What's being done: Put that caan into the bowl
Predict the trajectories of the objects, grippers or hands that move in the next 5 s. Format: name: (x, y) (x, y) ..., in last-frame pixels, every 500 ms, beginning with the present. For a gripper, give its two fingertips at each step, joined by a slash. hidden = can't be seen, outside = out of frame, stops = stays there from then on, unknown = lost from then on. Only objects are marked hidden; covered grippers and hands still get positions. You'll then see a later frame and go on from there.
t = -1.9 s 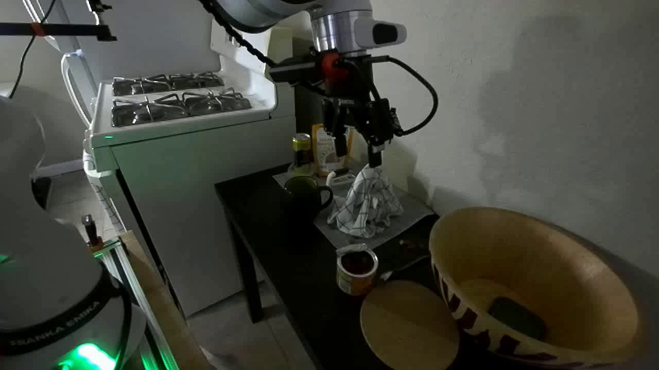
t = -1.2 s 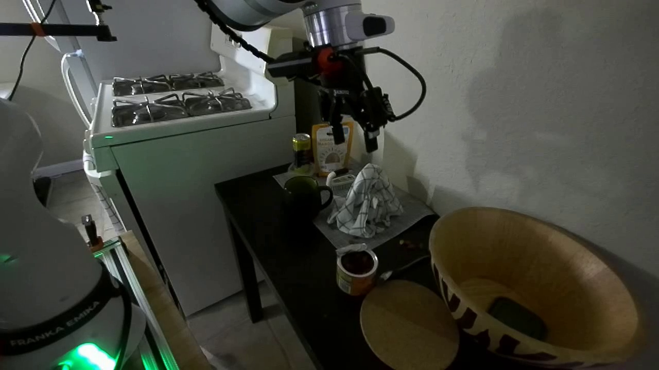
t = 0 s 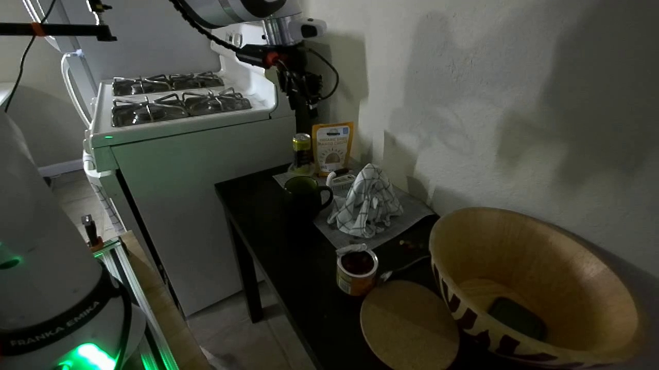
yellow and blue can: (303, 156) (303, 156) (303, 156) (303, 156) (303, 156) (303, 156) (303, 156) (302, 156) (302, 156) (298, 143) (296, 127)
gripper: (314, 117)/(296, 109) (295, 119)/(288, 107) (298, 128)/(292, 116) (305, 135)/(299, 124) (304, 137)/(297, 127) (310, 142)/(302, 133) (309, 144)/(301, 135) (307, 144)/(300, 136) (307, 145)/(301, 139) (305, 134)/(300, 128) (298, 111)/(292, 105)

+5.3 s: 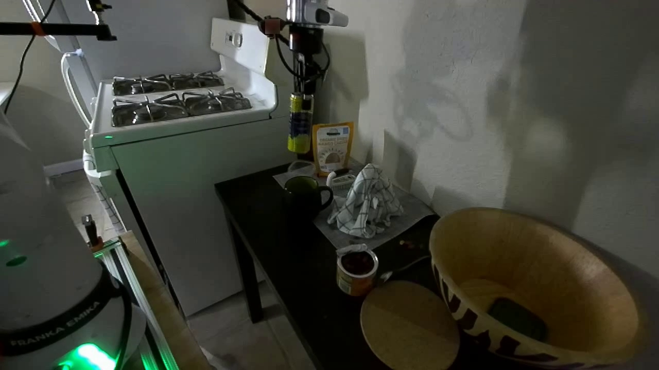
yellow and blue can: (301, 123) (318, 142) (334, 161) (393, 178) (458, 195) (524, 213) (526, 241) (512, 257) (494, 258) (490, 261) (490, 263)
gripper: (308, 109)/(303, 103) (336, 142)/(329, 132) (342, 148)/(334, 136) (431, 174)/(417, 154) (549, 190)/(510, 164) (565, 204)/(524, 181) (562, 237)/(522, 213) (534, 251)/(503, 229) (518, 254)/(491, 233) (514, 258)/(491, 236) (511, 261)/(490, 239)

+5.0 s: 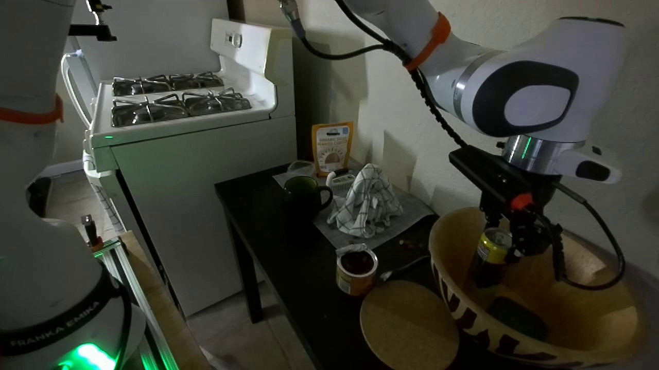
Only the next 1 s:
gripper: (511, 261)/(490, 239) (521, 259)/(492, 229) (530, 230)/(488, 198)

